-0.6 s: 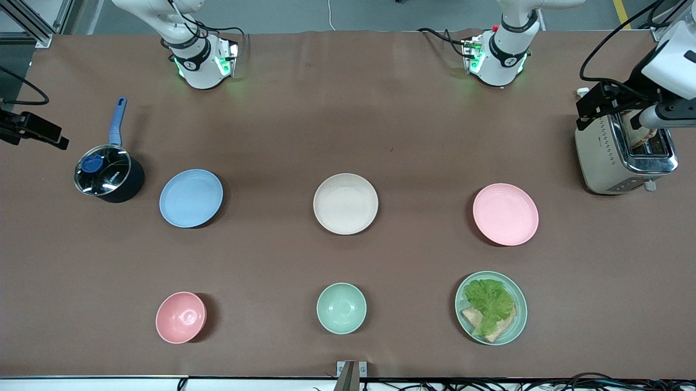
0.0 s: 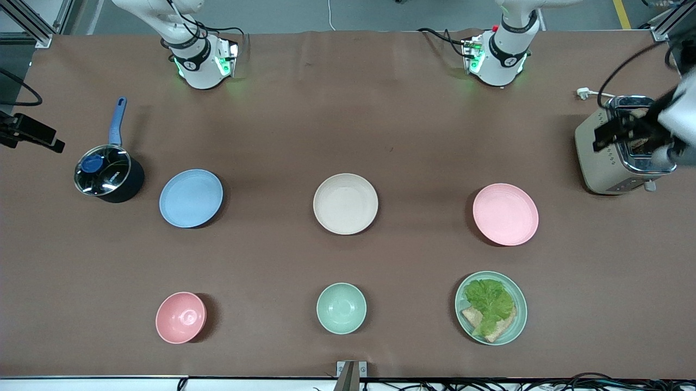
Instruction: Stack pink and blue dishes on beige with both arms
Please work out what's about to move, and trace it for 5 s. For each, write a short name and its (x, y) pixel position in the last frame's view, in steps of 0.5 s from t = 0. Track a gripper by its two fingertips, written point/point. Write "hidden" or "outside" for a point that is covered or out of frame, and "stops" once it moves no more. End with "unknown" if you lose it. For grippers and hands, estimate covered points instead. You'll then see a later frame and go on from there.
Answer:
pink plate: (506, 214) (506, 214) (506, 214) (506, 214) (444, 200) (379, 186) (349, 193) (345, 199) stops
blue plate: (191, 198) (191, 198) (191, 198) (191, 198) (191, 198) (191, 198) (192, 198) (187, 197) (189, 197) (267, 207) (337, 202)
robot's left gripper: (595, 148)/(643, 148) (560, 205)/(595, 206) (535, 214)/(559, 218) (533, 218)/(538, 219) (517, 220)/(518, 220) (417, 182)/(418, 182) (374, 184)/(375, 183) (372, 192)/(375, 192) (409, 211)/(436, 205) (538, 200)/(587, 200) (591, 151)/(645, 155)
robot's right gripper: (19, 143)/(61, 148) (45, 156)/(84, 160) (106, 189)/(137, 191) (135, 201)/(161, 197) (150, 207)/(170, 200) (161, 205)/(176, 199) (167, 204)/(174, 201) (167, 199)/(169, 199) (156, 194)/(158, 194) (240, 199)/(242, 199) (310, 191)/(312, 191)

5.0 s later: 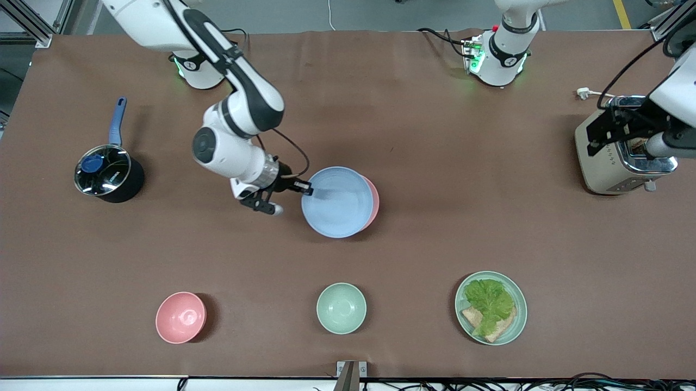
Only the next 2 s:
robot's left gripper: (591, 155)/(645, 158) (594, 126)/(646, 128) stops
robot's right gripper: (308, 192)/(310, 192) (314, 191)/(316, 191) (315, 192)/(317, 193) (310, 194)/(320, 197) (251, 202)/(277, 208)

